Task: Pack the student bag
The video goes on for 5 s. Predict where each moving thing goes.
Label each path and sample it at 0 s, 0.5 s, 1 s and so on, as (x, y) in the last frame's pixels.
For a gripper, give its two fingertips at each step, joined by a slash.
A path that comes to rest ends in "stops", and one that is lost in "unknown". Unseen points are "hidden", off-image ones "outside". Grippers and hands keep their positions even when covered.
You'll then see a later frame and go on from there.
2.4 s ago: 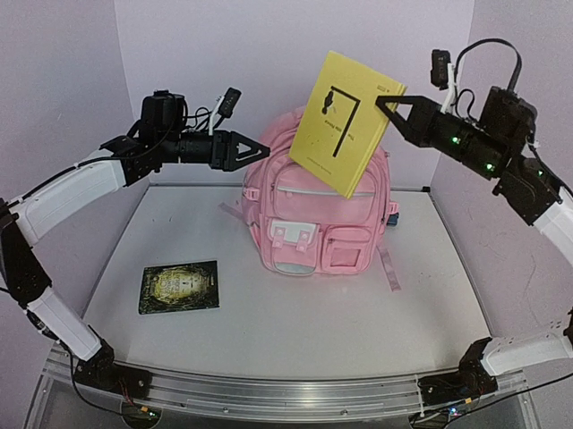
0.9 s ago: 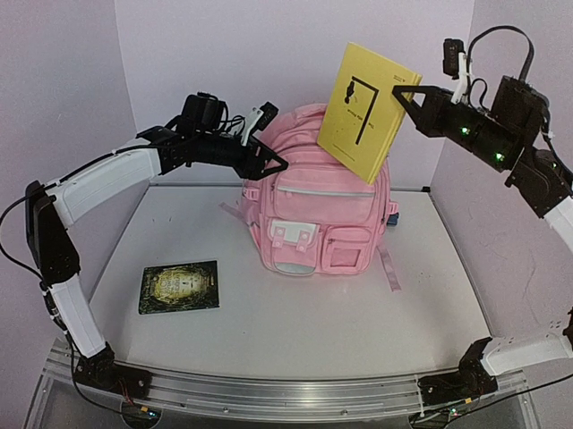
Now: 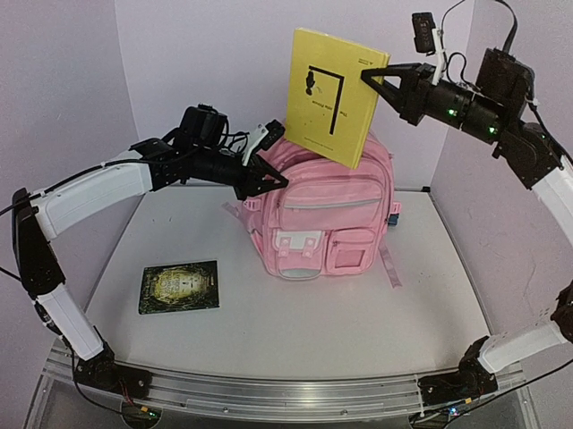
yellow book: (336, 97) (321, 107) (332, 128) hidden hidden hidden hidden hidden hidden hidden hidden
dark green book: (180, 287) (180, 287) (180, 287) (180, 287) (180, 287) (180, 287) (180, 287) (182, 291) (187, 301) (190, 307) (194, 313)
robot's left gripper: (285, 183)/(286, 185) (288, 195)/(288, 196) (285, 199)/(286, 201) (286, 200)/(286, 201) (282, 194)/(284, 199) (191, 187)/(210, 186) (148, 244)/(168, 230) (163, 255)/(182, 245) (176, 273)/(197, 265) (176, 278)/(197, 263) (138, 307)/(163, 287)
robot's right gripper: (366, 72)/(368, 71) (355, 77)/(356, 75) (365, 109)/(365, 108) (365, 126)/(368, 117) (372, 121)/(377, 111) (403, 114)/(410, 110) (340, 200)/(351, 196) (311, 249)/(323, 238) (297, 264)/(313, 255) (293, 281)/(312, 276) (290, 286)/(309, 285)

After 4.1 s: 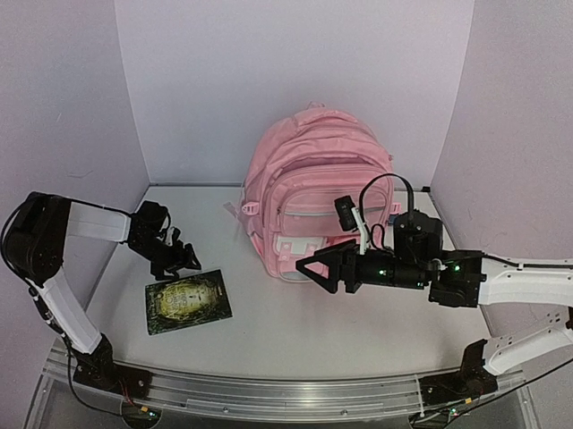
dark green book: (187, 302) (191, 308) (194, 314) (215, 314) (240, 313) (249, 315) (248, 315) (245, 314) (248, 309) (249, 304) (249, 300)
robot's left gripper: (179, 276)/(199, 267) (169, 278)/(191, 262) (139, 310)/(162, 291) (161, 307)/(174, 295) (200, 305)/(212, 298) (204, 307)/(213, 302) (205, 307)/(210, 304) (205, 306)/(210, 303) (206, 307)/(219, 303) (191, 278)/(223, 279) (232, 288)/(256, 318)
robot's right gripper: (298, 265)/(314, 256) (291, 284)/(311, 280) (290, 286)/(310, 286) (288, 289)/(308, 289) (299, 301)/(315, 306) (292, 316)/(300, 320) (286, 313)/(290, 317) (284, 314)/(286, 316) (284, 305)/(285, 306) (284, 301)/(284, 302) (287, 297)/(287, 298)

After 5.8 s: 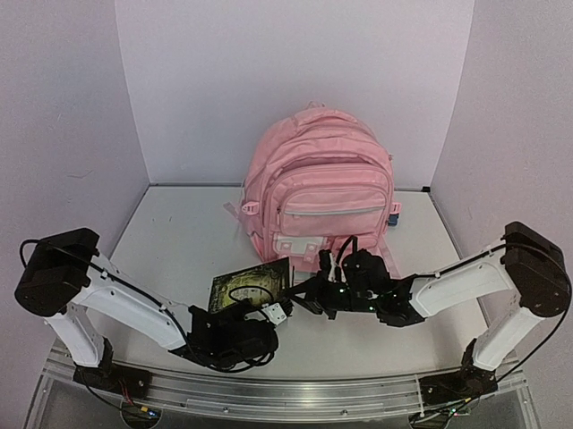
dark green book: (250, 294) (253, 288) (262, 282) (282, 282) (295, 265) (309, 232) (333, 129) (343, 103) (351, 89) (352, 92) (359, 104)
robot's left gripper: (249, 300)/(259, 317) (249, 294)/(251, 297) (256, 281)/(259, 284) (272, 267)/(274, 269) (275, 243)/(277, 244) (282, 237)/(283, 238) (260, 173)/(282, 178) (281, 179)/(307, 193) (281, 178)/(306, 196) (279, 159)/(305, 180) (291, 191)/(309, 212)
robot's right gripper: (287, 293)/(287, 293) (294, 259)/(304, 271) (337, 221)/(352, 229) (334, 227)/(345, 222) (325, 238)/(338, 237) (330, 221)/(330, 221) (357, 115)/(359, 115) (378, 57)/(380, 57) (371, 69)/(372, 69) (370, 69)/(372, 69) (380, 81)/(380, 81)

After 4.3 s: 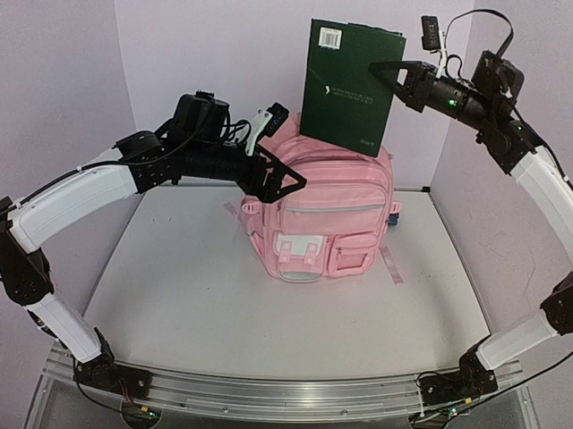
dark green book: (350, 88) (356, 100) (359, 114) (354, 129) (341, 134) (338, 143) (335, 151) (332, 157) (329, 163) (328, 167) (325, 173)
robot's left gripper: (278, 163)/(304, 184) (289, 175)/(311, 197) (292, 210)/(304, 227) (290, 217)/(301, 231) (291, 221)/(301, 234) (288, 219)/(298, 230) (284, 212)/(294, 223) (284, 211)/(294, 222) (278, 208)/(289, 218) (269, 205)/(280, 214) (264, 202)/(277, 210)
robot's right gripper: (373, 66)/(374, 65) (375, 76)/(376, 75) (380, 92)/(380, 91) (375, 113)/(375, 112) (358, 118)/(358, 115) (359, 128)/(359, 124) (353, 135)/(353, 132) (330, 156)/(332, 140) (337, 141)/(337, 138) (343, 139)/(342, 137) (335, 154)/(335, 151)

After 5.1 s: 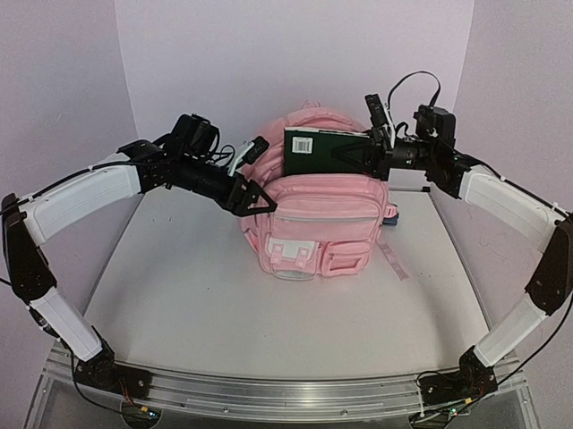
dark green book: (324, 174) (327, 172) (327, 170) (326, 170) (334, 170) (337, 177) (329, 193) hidden hidden hidden hidden
pink backpack: (315, 194) (316, 193) (317, 193) (318, 193) (322, 194) (325, 195) (329, 194) (326, 191) (303, 189) stops
robot's left gripper: (261, 199)/(275, 208) (270, 211)/(278, 215) (274, 221)/(280, 226) (275, 222)/(278, 225) (284, 240)/(285, 241) (283, 239)/(283, 241) (274, 233)/(275, 234) (268, 213)/(269, 213) (245, 187)/(247, 187) stops
robot's right gripper: (334, 153)/(334, 150) (341, 149)/(343, 146) (332, 148)/(333, 145) (336, 149)/(338, 146) (342, 141)/(342, 139) (347, 157)/(347, 155) (327, 176)/(328, 173) (330, 164)/(341, 150) (359, 125)/(374, 124) (365, 218)/(380, 221) (357, 239)/(369, 239)

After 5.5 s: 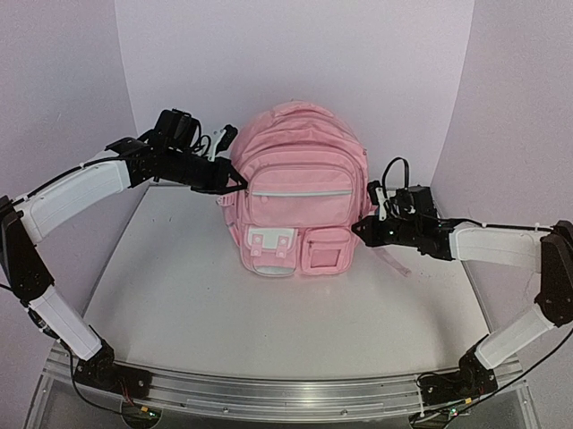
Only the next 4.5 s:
robot's left gripper: (244, 185)/(245, 185) (244, 186)/(245, 186) (244, 187)/(245, 187) (245, 186)/(246, 187) (258, 182)/(259, 182) (254, 179)/(266, 181) (241, 143)/(255, 148) (260, 157)/(261, 157) (261, 161)/(261, 161) (254, 160)/(254, 160)
robot's right gripper: (354, 228)/(358, 227) (363, 226)/(366, 226) (367, 206)/(368, 206) (363, 160)/(363, 160) (316, 147)/(316, 147) (288, 152)/(288, 152) (288, 152)/(289, 152) (282, 154)/(283, 154) (262, 169)/(263, 168) (247, 188)/(247, 188)

